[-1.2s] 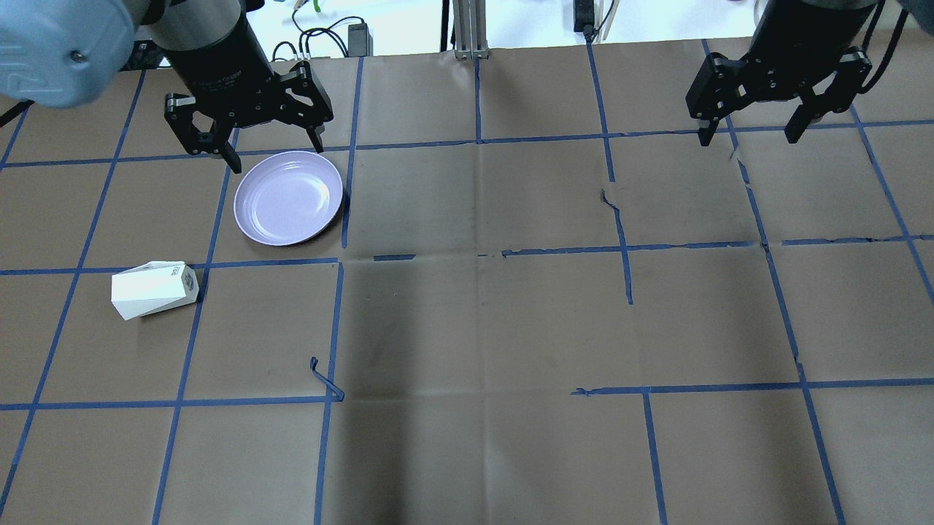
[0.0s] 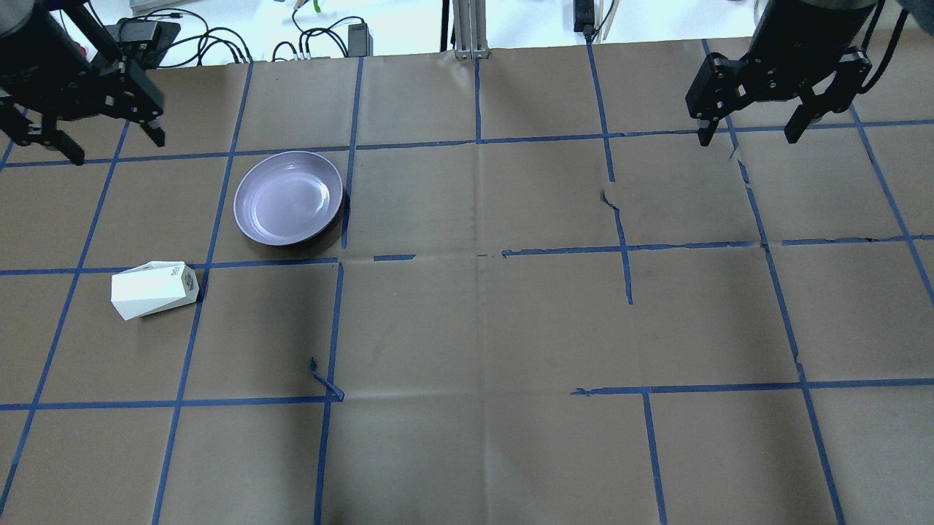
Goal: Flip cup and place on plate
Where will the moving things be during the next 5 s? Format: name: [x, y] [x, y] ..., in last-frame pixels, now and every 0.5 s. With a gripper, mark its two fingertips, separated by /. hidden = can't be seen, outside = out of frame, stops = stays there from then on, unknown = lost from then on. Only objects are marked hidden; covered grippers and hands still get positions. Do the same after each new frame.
white faceted cup: [153, 290] [153, 290] [153, 290] [153, 290] [153, 290] [153, 290] [153, 289] [152, 289] [128, 273] [91, 248] [112, 213]
robot's left gripper: [84, 161]/[158, 144] outside outside [11, 268]/[20, 245] [84, 273]/[65, 245] [120, 281]/[93, 255] [141, 288]/[113, 265] [145, 285]/[126, 271] [131, 272]/[130, 271] [69, 234]/[68, 233] [95, 192]/[94, 190]

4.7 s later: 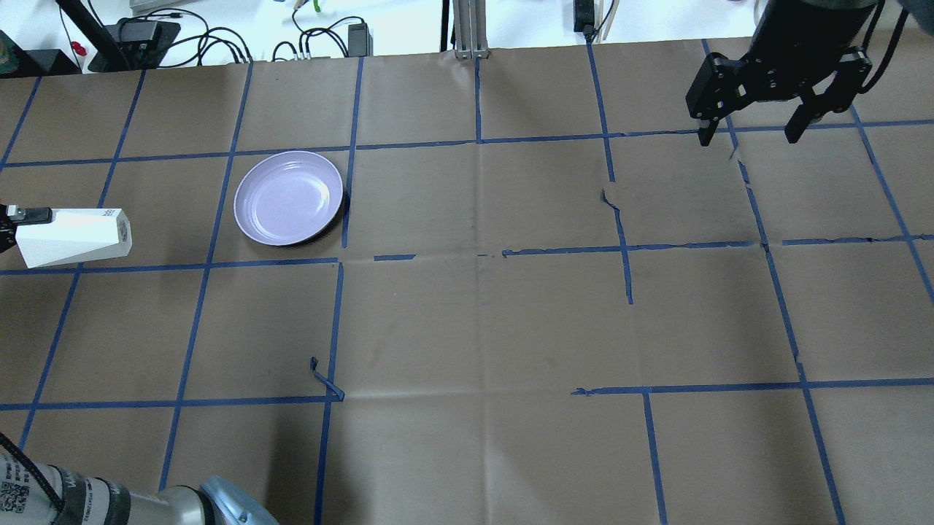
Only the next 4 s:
white faceted cup: [73, 236] [148, 192] [216, 170] [247, 176] [268, 187] stops
robot's left gripper: [61, 217]/[60, 216] [146, 171]/[147, 169] [243, 153]/[245, 152] [275, 164]/[277, 164] [295, 179]/[297, 179] [287, 179]/[306, 179] [240, 165]/[299, 164] [235, 180]/[307, 177] [233, 188]/[308, 185]

